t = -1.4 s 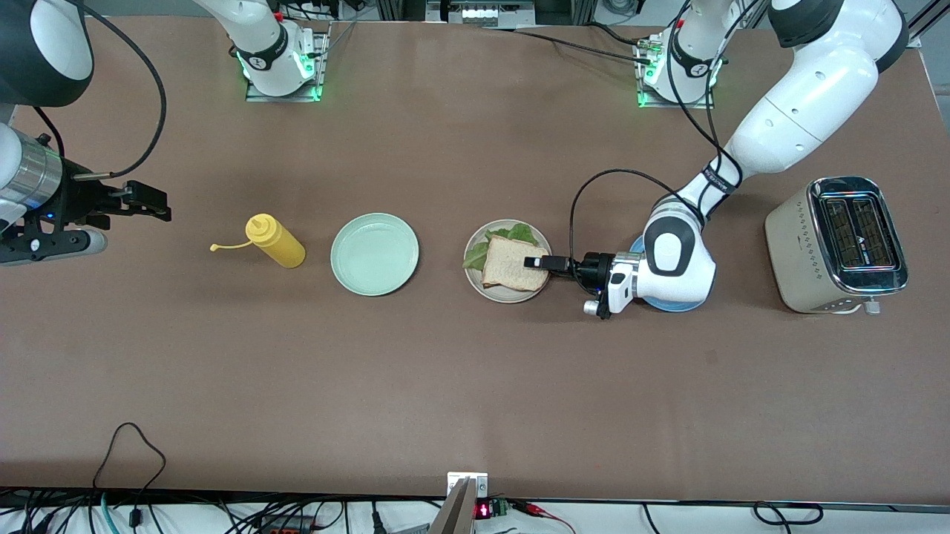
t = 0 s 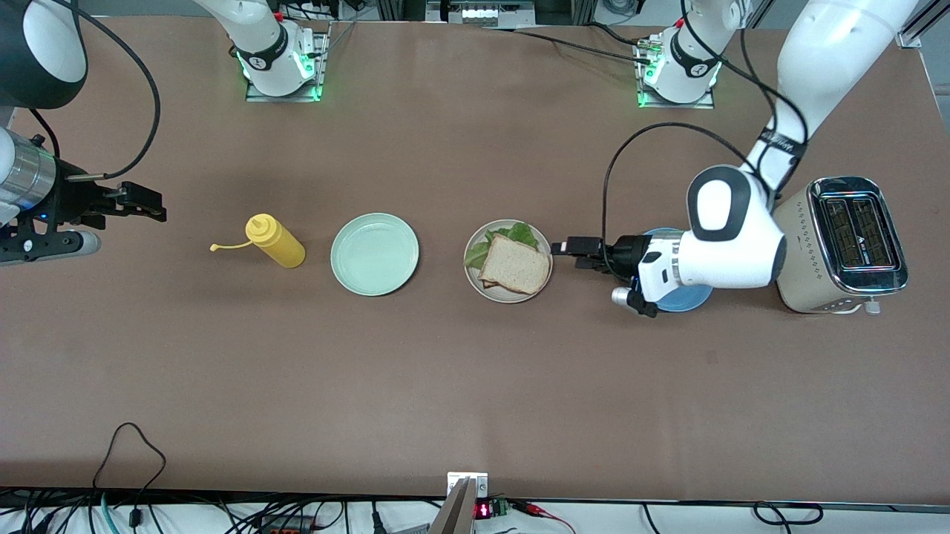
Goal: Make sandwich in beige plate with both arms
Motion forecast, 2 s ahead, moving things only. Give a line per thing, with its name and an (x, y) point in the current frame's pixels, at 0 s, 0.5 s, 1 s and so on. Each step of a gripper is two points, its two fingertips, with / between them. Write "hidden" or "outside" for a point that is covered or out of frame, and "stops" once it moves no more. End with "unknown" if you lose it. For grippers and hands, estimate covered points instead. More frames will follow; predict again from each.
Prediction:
robot's left gripper: (551, 250)/(574, 263) (630, 258)/(666, 277) (732, 285)/(785, 303) (837, 234)/(903, 235) (819, 213)/(881, 212)

